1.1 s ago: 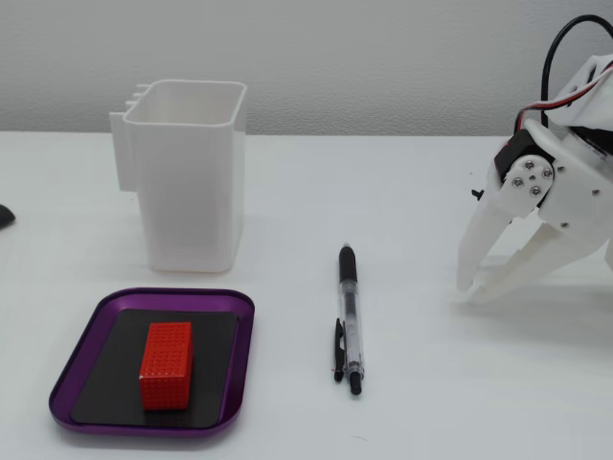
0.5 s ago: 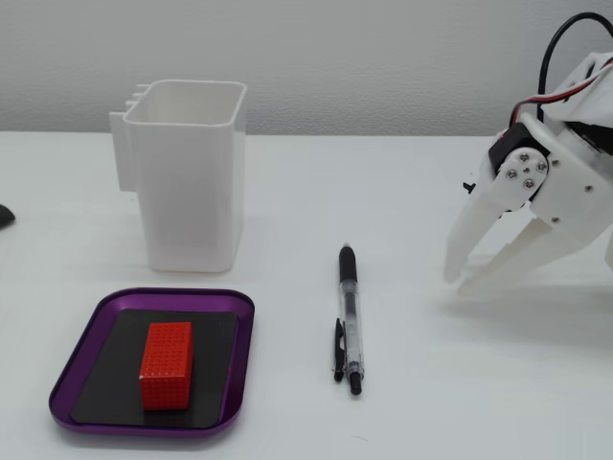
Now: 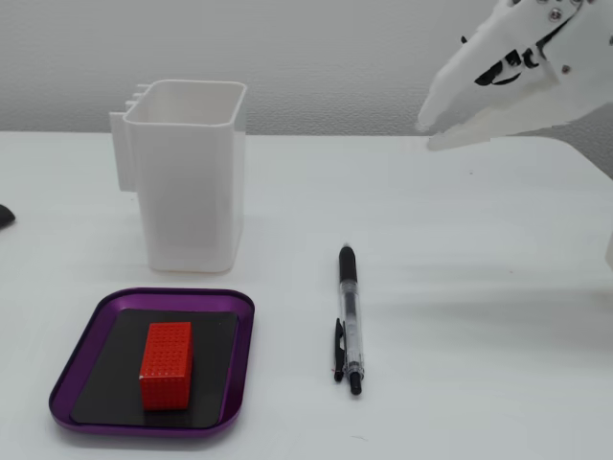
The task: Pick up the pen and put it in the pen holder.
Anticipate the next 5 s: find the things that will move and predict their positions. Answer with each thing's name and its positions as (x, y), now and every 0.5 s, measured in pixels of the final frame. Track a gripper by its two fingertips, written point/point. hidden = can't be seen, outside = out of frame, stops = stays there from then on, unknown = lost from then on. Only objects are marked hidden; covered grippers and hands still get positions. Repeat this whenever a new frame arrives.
black and clear pen: (350, 320) (350, 320) (350, 320) (350, 320) (370, 322) (373, 308) hidden hidden hidden hidden hidden
white robot gripper: (421, 128)/(429, 147) (334, 265)/(431, 281) (303, 276)/(400, 294) (310, 320)/(400, 327) (346, 352)/(405, 350) (357, 328)/(404, 330) (343, 261)/(382, 268) (323, 168)/(348, 181) (377, 243)/(411, 251) (394, 291)/(445, 309) (397, 288)/(455, 306)

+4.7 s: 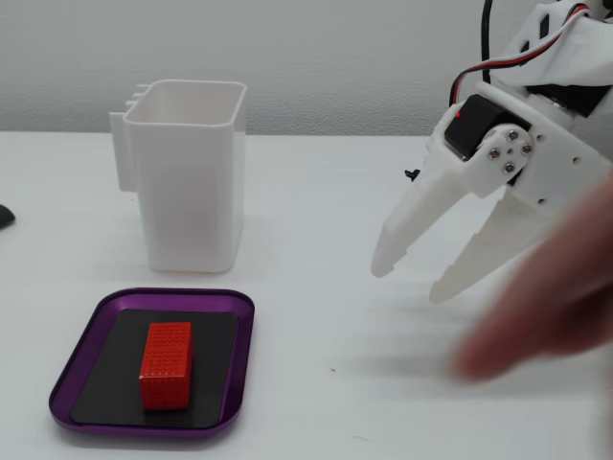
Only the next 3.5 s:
white robot gripper: (378, 274)/(434, 300) (410, 298)/(469, 310) (401, 282)/(458, 296) (393, 266)/(446, 282) (415, 356)/(487, 358) (304, 350)/(385, 358) (307, 355)/(386, 361) (347, 370)/(421, 371)

